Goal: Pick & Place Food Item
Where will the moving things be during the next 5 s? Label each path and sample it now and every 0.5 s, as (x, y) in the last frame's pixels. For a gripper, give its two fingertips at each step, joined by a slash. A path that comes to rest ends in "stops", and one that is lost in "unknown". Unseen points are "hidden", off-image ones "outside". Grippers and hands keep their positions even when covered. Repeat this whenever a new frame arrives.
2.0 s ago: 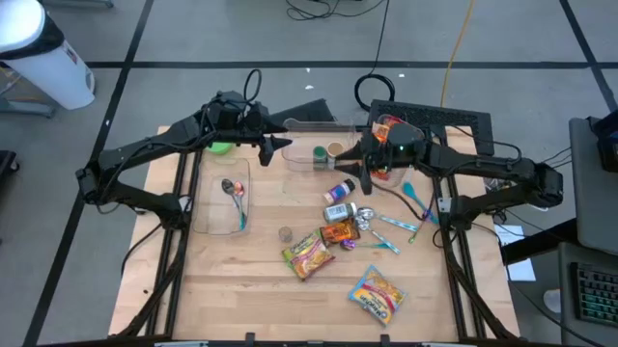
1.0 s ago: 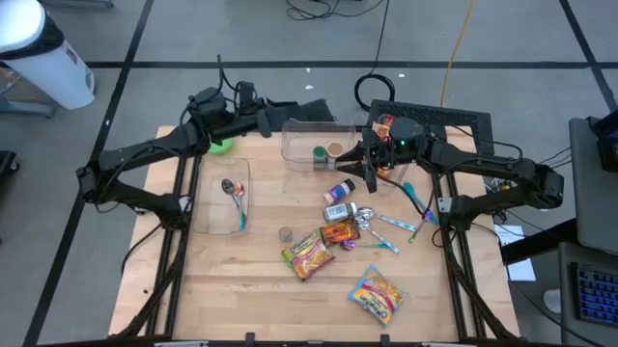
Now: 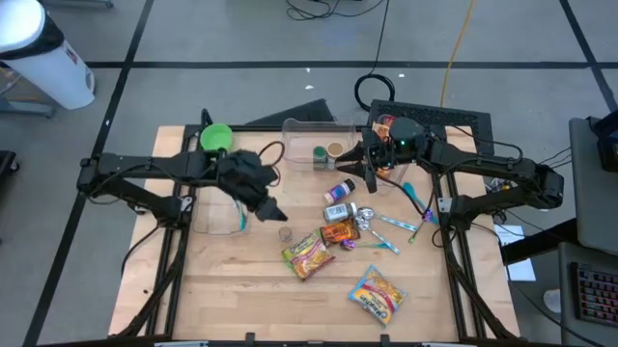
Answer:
robot's left gripper: (282, 214)/(287, 219) (289, 206)/(294, 215) (286, 199)/(288, 214) (277, 207)/(280, 220) (270, 199)/(277, 221) (281, 193)/(289, 217) (273, 214)/(279, 237) (281, 223)/(284, 247) (284, 222)/(287, 245) stops
robot's right gripper: (337, 168)/(337, 160) (337, 167)/(337, 160) (337, 168)/(337, 160) (346, 167)/(346, 160) (360, 171)/(360, 164) (366, 174)/(366, 167) stops

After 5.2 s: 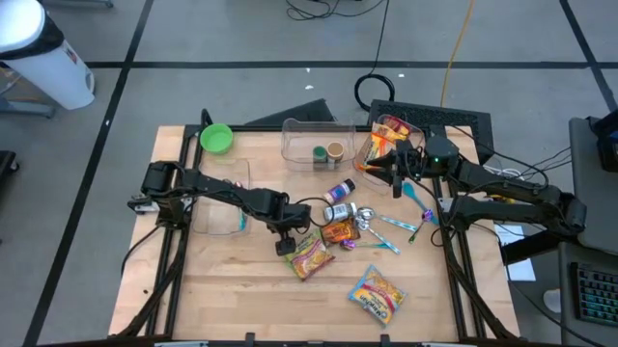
robot's left gripper: (284, 223)/(289, 243) (284, 230)/(287, 240) (285, 218)/(287, 229) (295, 183)/(298, 193) (286, 155)/(291, 165) (288, 130)/(293, 139) (290, 130)/(295, 138) (297, 132)/(301, 141) (301, 137)/(303, 146) (296, 149)/(299, 158) (300, 155)/(303, 164)

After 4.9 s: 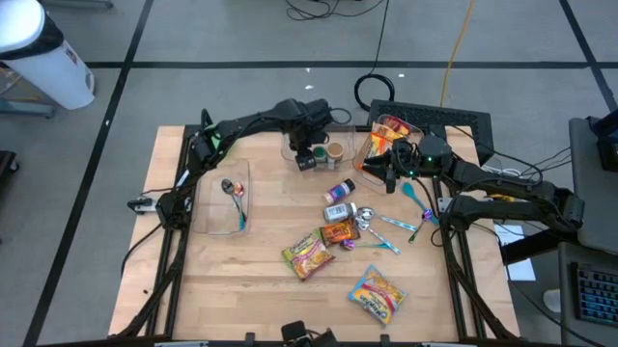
robot's left gripper: (300, 154)/(303, 162) (301, 154)/(304, 162) (301, 156)/(304, 164) (300, 161)/(303, 169) (298, 158)/(304, 172) (301, 153)/(308, 170) (301, 143)/(307, 160) (306, 174)/(307, 183) (310, 182)/(311, 188) (298, 173)/(301, 179) (318, 164)/(320, 170)

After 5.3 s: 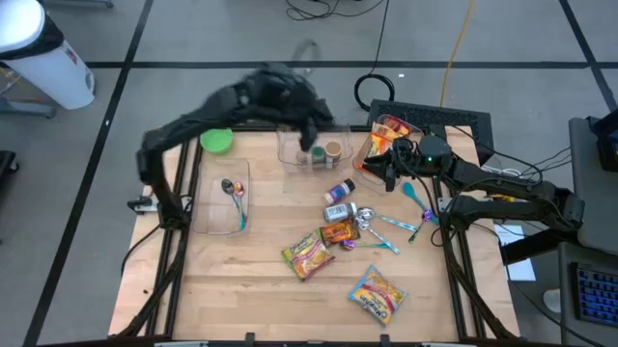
robot's left gripper: (332, 120)/(335, 127) (296, 123)/(298, 128) (304, 167)/(305, 171) (308, 168)/(309, 173) (309, 175)/(308, 183) (310, 180)/(307, 193) (310, 184)/(306, 196) (309, 185)/(307, 197) (309, 183)/(308, 195) stops
robot's right gripper: (362, 165)/(364, 161) (362, 167)/(364, 162) (362, 165)/(364, 160) (362, 157)/(364, 154) (346, 173)/(343, 168) (329, 189)/(327, 176) (386, 194)/(394, 184) (400, 203)/(410, 195) (416, 210)/(426, 202) (415, 209)/(424, 201) (417, 205)/(426, 198)

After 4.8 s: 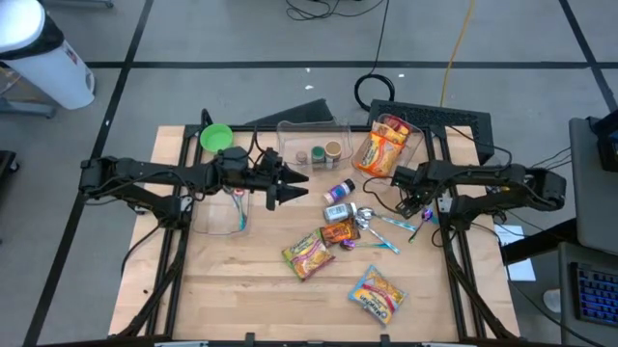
teal plastic spoon: (420, 202) (420, 202) (419, 203) (413, 211) (408, 206) (385, 194) (368, 178) (355, 164) (334, 158) (321, 150) (310, 144)
iridescent purple spoon: (421, 225) (421, 225) (421, 225) (416, 232) (415, 239) stops
robot's left gripper: (309, 180)/(308, 192) (309, 178)/(309, 190) (309, 178)/(309, 190) (309, 178)/(309, 190) (309, 178)/(309, 190) (309, 179)/(309, 191) (309, 180)/(309, 192) (308, 177)/(310, 190) (301, 160)/(308, 178) (296, 155)/(305, 172) (299, 156)/(308, 170)
robot's right gripper: (417, 208)/(425, 200) (416, 205)/(423, 199) (418, 206)/(420, 204) (415, 210)/(415, 210) (409, 206)/(410, 206) (379, 191)/(380, 191) (365, 176)/(365, 176) (355, 161)/(355, 161) (329, 146)/(330, 146) (311, 137)/(311, 137) (310, 141)/(310, 140)

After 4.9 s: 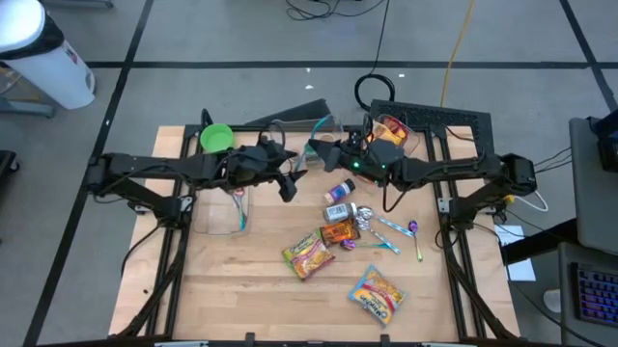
teal plastic spoon: (310, 144) (310, 144) (309, 147) (308, 151) (275, 122) (233, 122) (233, 154) (231, 180) (232, 192) (235, 196) (235, 198)
robot's left gripper: (298, 154)/(308, 170) (303, 161)/(306, 167) (303, 163)/(304, 164) (305, 164)/(305, 165) (277, 136)/(278, 137) (235, 144)/(236, 145) (228, 177)/(229, 177) (233, 205)/(233, 205) (235, 215)/(235, 215) stops
robot's right gripper: (310, 141)/(310, 140) (310, 141)/(310, 141) (310, 142)/(310, 142) (306, 145)/(308, 143) (307, 138)/(308, 134) (308, 136)/(308, 133) (310, 135)/(311, 131) (330, 136)/(327, 131) (351, 154)/(349, 149) (360, 158)/(358, 154) (360, 158)/(358, 155)

